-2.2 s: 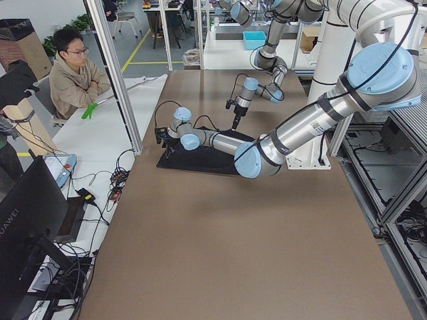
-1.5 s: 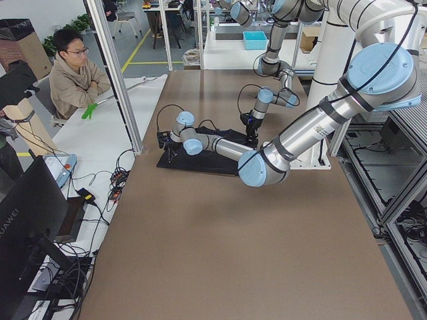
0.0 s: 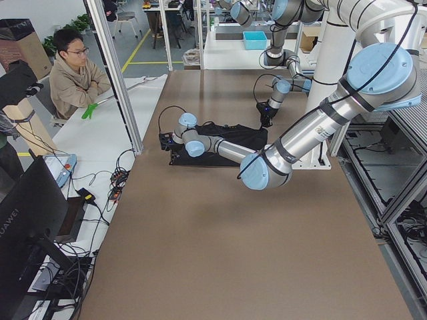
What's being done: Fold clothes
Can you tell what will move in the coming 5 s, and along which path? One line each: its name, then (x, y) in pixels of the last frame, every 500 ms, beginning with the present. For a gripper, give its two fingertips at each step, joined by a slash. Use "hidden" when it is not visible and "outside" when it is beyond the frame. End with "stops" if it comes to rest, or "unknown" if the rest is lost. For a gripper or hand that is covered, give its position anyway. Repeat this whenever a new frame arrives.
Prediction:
right gripper: (261, 130)/(264, 131) (254, 131)/(256, 132) (247, 133)/(250, 134) (243, 135)/(245, 136) (240, 137)/(243, 138) (239, 137)/(242, 138) (238, 135)/(241, 135) (236, 130)/(239, 130) (234, 128)/(237, 128) (232, 126)/(234, 127) (230, 128)/(232, 129)

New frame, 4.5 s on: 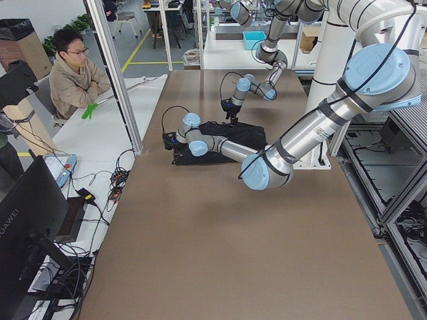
left gripper: (173, 163)/(175, 160) (175, 162)/(177, 159) (177, 161)/(179, 159) (179, 161)/(180, 158) (180, 160)/(181, 157) (181, 159)/(182, 157) (181, 159)/(183, 156) (181, 157)/(182, 155) stops
right gripper: (232, 126)/(234, 127) (230, 128)/(232, 129) (228, 130)/(230, 131) (226, 132)/(229, 132) (225, 129)/(227, 129) (223, 126)/(226, 127) (222, 123)/(224, 124) (214, 124)/(217, 125) (207, 125)/(210, 126) (204, 121)/(207, 121) (204, 115)/(207, 116)

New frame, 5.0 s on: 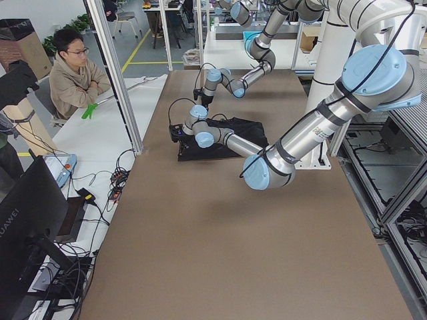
left gripper: (179, 155)/(181, 153) (181, 155)/(182, 153) (182, 155)/(183, 153) (184, 155)/(185, 153) (192, 155)/(193, 152) (199, 154)/(201, 152) (209, 154)/(210, 152) (238, 157)/(239, 154) (268, 161)/(269, 157) stops
right gripper: (203, 115)/(206, 115) (221, 118)/(224, 119) (240, 121)/(243, 122) (256, 124)/(259, 125) (258, 125)/(260, 125) (260, 125)/(262, 126) stops

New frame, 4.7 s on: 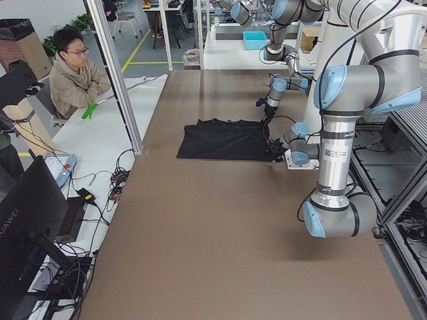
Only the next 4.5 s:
black T-shirt: (224, 140) (224, 140) (224, 140) (221, 140) (214, 139) (208, 139) (201, 139) stops
left gripper: (270, 161)/(271, 159) (270, 160)/(270, 157) (269, 158)/(270, 156) (262, 150)/(263, 148) (243, 137)/(244, 135) (215, 141)/(216, 138) (187, 144)/(188, 142) (171, 161)/(172, 158) (164, 185)/(164, 182) (156, 209)/(155, 206)
right gripper: (262, 125)/(265, 125) (262, 124)/(265, 125) (263, 124)/(264, 125) (259, 120)/(260, 121) (245, 113)/(246, 114) (221, 114)/(223, 114) (197, 114)/(199, 115) (188, 108)/(191, 108) (189, 97)/(191, 97) (189, 87)/(192, 86)

